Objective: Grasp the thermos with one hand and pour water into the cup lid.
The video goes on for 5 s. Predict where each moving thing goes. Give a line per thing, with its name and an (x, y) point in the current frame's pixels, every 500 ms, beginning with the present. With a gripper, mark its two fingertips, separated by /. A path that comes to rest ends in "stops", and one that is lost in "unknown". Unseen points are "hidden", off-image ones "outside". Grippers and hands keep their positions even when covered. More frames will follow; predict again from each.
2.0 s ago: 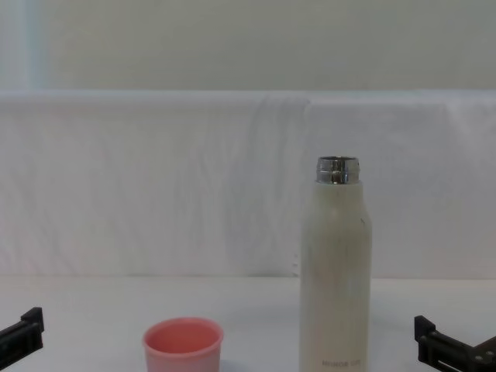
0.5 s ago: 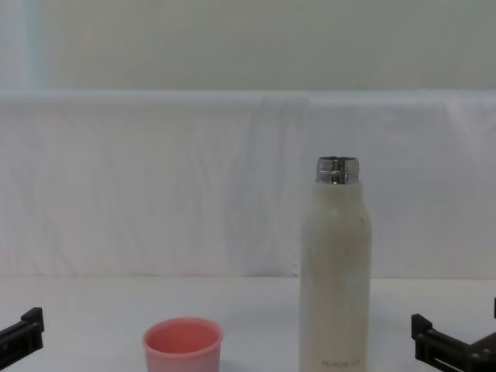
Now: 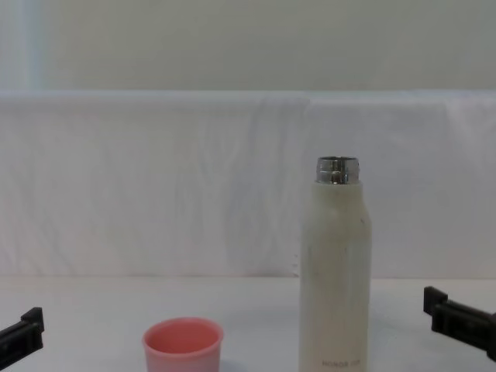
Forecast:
robot's right gripper: (425, 289)/outside (424, 300)/(491, 288) (397, 319)/(459, 307) (365, 312)/(426, 299) (348, 295)/(408, 284) (334, 283)/(393, 273) (323, 281)/(381, 272) (316, 274)/(373, 265) (307, 269)/(363, 260) (300, 261)/(356, 252) (300, 260)/(356, 251)

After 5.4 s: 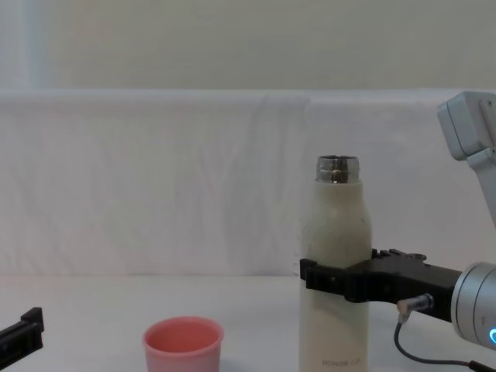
white thermos bottle: (336, 281) (337, 280) (338, 279) (337, 278) (336, 278) (341, 277) (350, 256) (358, 274) (356, 291) (337, 297) (323, 301)
robot's right gripper: (300, 262)/(357, 253) (301, 257)/(357, 250) (300, 257)/(356, 249) (297, 255)/(351, 248) (298, 255)/(350, 248) (301, 254)/(354, 247) (309, 234)/(365, 223) (315, 261)/(369, 231) (308, 285)/(358, 241) (291, 308)/(331, 249) (282, 314)/(313, 250)

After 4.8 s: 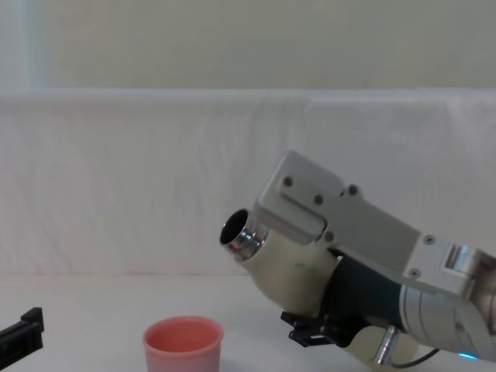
white thermos bottle: (326, 300) (318, 303) (312, 300) (310, 297) (308, 295) (307, 293) (307, 293) (308, 294) (308, 292) (307, 291) (306, 287)
robot's right gripper: (283, 313)/(317, 250) (281, 319)/(308, 253) (276, 321)/(298, 253) (275, 320)/(292, 251) (277, 319)/(291, 248) (280, 322)/(290, 250) (280, 323)/(288, 250) (282, 325)/(288, 251) (282, 325)/(287, 252) (285, 323)/(289, 250) (285, 319)/(286, 246)

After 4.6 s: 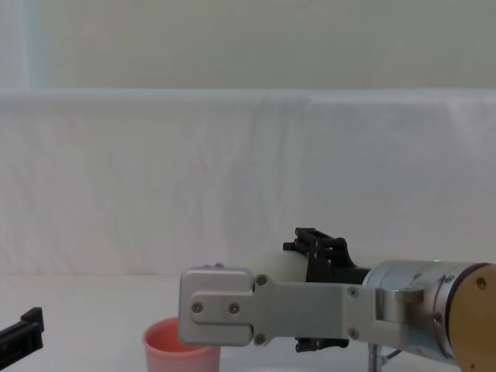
white thermos bottle: (307, 290) (305, 287) (305, 285) (305, 285) (305, 284) (304, 281) (303, 279) (304, 281) (310, 272) (331, 252) (361, 229)
robot's right gripper: (285, 322)/(288, 249) (285, 318)/(286, 245) (285, 317)/(286, 244) (286, 317)/(285, 245) (287, 316)/(286, 243) (286, 314)/(284, 242) (286, 312)/(284, 240) (287, 314)/(285, 241) (287, 308)/(290, 235) (295, 271)/(320, 200) (320, 236)/(366, 178)

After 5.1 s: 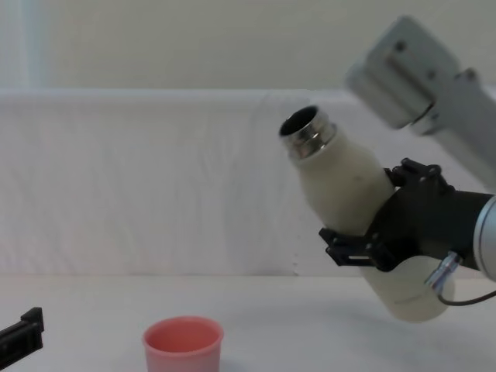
white thermos bottle: (367, 224) (369, 219) (353, 233) (331, 239) (315, 248) (311, 262) (306, 273) (302, 281) (299, 288) (298, 291) (297, 295)
robot's right gripper: (323, 229)/(373, 177) (323, 211)/(383, 184) (310, 214)/(369, 205) (287, 209)/(342, 208) (273, 223)/(327, 218) (271, 241)/(326, 231) (263, 248)/(318, 239) (260, 257)/(314, 247) (258, 264)/(313, 253) (256, 268)/(311, 256) (254, 272)/(309, 257)

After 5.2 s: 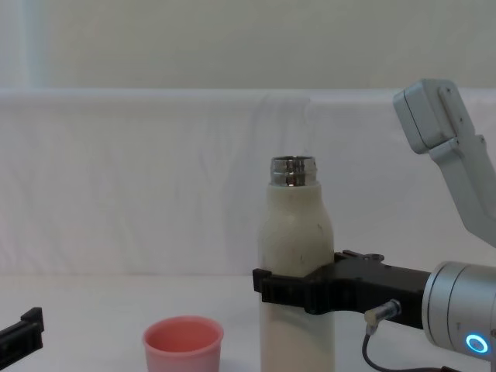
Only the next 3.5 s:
robot's right gripper: (254, 272)/(309, 257) (253, 271)/(309, 256) (252, 271)/(310, 256) (253, 272)/(310, 256) (269, 269)/(327, 255) (298, 269)/(358, 257) (316, 309)/(382, 290) (317, 359)/(387, 335)

